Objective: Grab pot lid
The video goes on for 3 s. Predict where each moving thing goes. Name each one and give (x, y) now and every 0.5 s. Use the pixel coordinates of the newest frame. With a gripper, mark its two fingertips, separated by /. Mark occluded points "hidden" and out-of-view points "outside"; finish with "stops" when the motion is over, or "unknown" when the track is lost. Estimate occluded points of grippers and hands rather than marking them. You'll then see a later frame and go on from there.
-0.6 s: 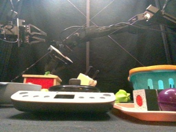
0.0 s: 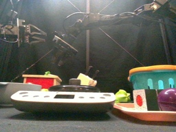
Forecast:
robot's right gripper: (49, 56)/(57, 60) (55, 49)/(64, 55) (67, 44)/(76, 54) (73, 47)/(79, 58) (74, 63)/(80, 70) (74, 74)/(80, 79) (74, 73)/(79, 79)

